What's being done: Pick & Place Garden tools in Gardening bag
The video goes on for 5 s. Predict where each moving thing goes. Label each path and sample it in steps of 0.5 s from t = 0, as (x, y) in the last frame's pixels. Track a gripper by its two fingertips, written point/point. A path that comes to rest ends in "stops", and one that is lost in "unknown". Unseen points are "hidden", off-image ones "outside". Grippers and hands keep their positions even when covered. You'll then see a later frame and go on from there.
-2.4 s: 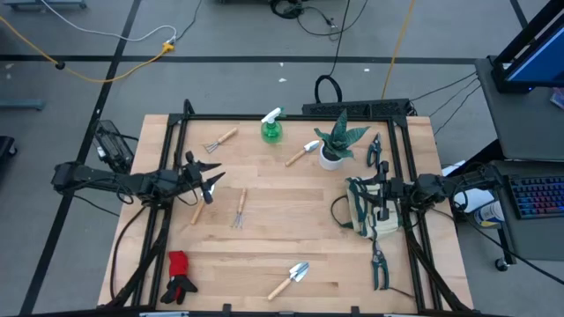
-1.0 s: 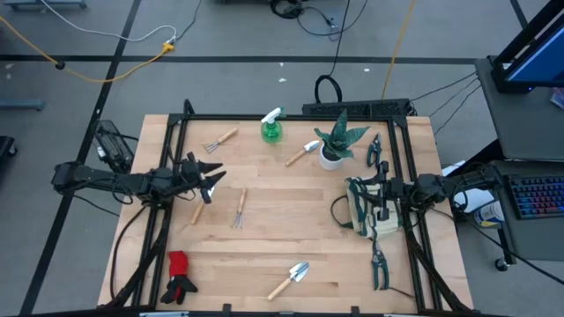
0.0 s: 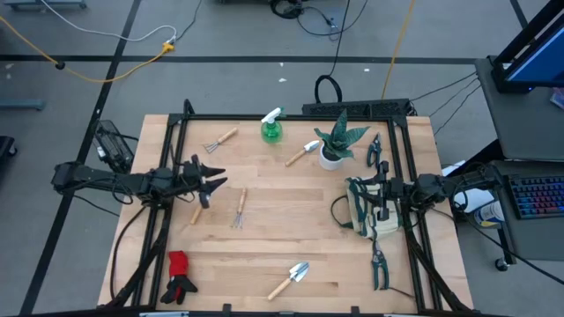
robot's left gripper: (226, 172)/(228, 180) (228, 176)/(229, 184) (227, 176)/(229, 183) (228, 177)/(229, 184) (228, 176)/(228, 184) (226, 171)/(228, 178) (228, 167)/(229, 176) (235, 165)/(236, 175) stops
robot's right gripper: (354, 194)/(354, 185) (354, 194)/(354, 186) (354, 194)/(354, 185) (355, 192)/(356, 184) (359, 187)/(360, 175) (348, 188)/(349, 174) (334, 191)/(336, 177) (336, 196)/(339, 183) (337, 196)/(339, 182) (340, 208)/(342, 195) (348, 205)/(353, 194)

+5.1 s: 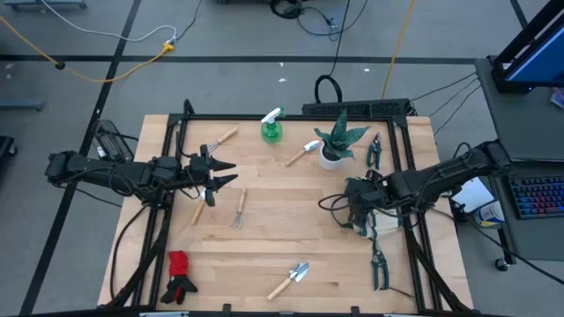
cream and green gardening bag: (370, 208) (371, 207) (376, 204) (378, 203) (366, 207) (339, 210) (322, 209) (309, 207) (293, 210) (284, 210) (281, 209)
robot's left gripper: (237, 166)/(238, 175) (237, 167)/(239, 176) (237, 167)/(239, 176) (237, 167)/(239, 176) (237, 167)/(239, 176) (237, 167)/(239, 176) (237, 167)/(239, 176) (237, 167)/(239, 176) (238, 167)/(239, 176) (249, 175)/(251, 183) (259, 183)/(260, 192)
robot's right gripper: (350, 205)/(356, 193) (353, 202)/(359, 191) (360, 190)/(362, 184) (370, 190)/(370, 190) (358, 196)/(358, 196) (326, 207)/(326, 207) (308, 203)/(308, 203) (297, 197)/(297, 197) (286, 195)/(286, 195) (282, 192)/(282, 192) (282, 191)/(282, 191)

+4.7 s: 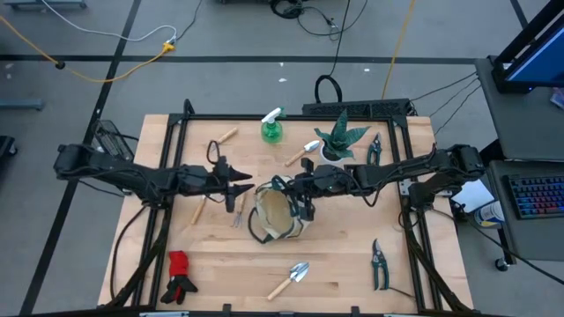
cream and green gardening bag: (281, 209) (281, 209) (281, 209) (280, 208) (277, 207) (280, 204) (285, 205) (291, 203) (295, 200) (300, 197) (305, 194)
robot's left gripper: (254, 178)/(255, 186) (260, 185)/(261, 194) (262, 186)/(263, 195) (262, 184)/(264, 192) (263, 187)/(263, 188) (270, 188)/(270, 188) (270, 190)/(270, 190) (270, 188)/(270, 189) (269, 187)/(270, 188) (269, 187)/(270, 189) (269, 183)/(269, 184)
robot's right gripper: (282, 191)/(282, 191) (282, 191)/(282, 191) (282, 191)/(282, 191) (281, 190)/(281, 190) (281, 190)/(281, 190) (282, 191)/(282, 191) (295, 182)/(295, 182) (302, 176)/(302, 176) (302, 177)/(302, 177) (303, 183)/(304, 176) (304, 195)/(304, 184)

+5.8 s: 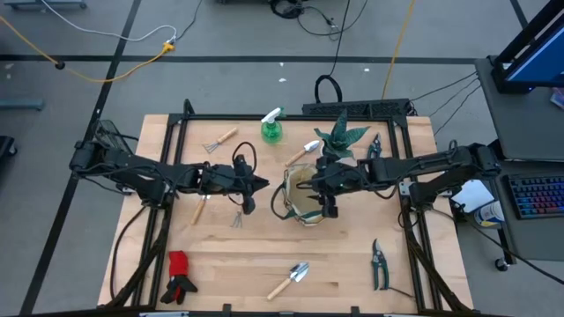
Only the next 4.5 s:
robot's right gripper: (308, 196)/(308, 185) (325, 192)/(327, 181) (350, 176)/(356, 167) (361, 173)/(369, 166) (372, 167)/(380, 162) (376, 161)/(385, 157) (375, 157)/(384, 154) (374, 160)/(383, 157) (378, 166)/(383, 163) (378, 165)/(381, 163)

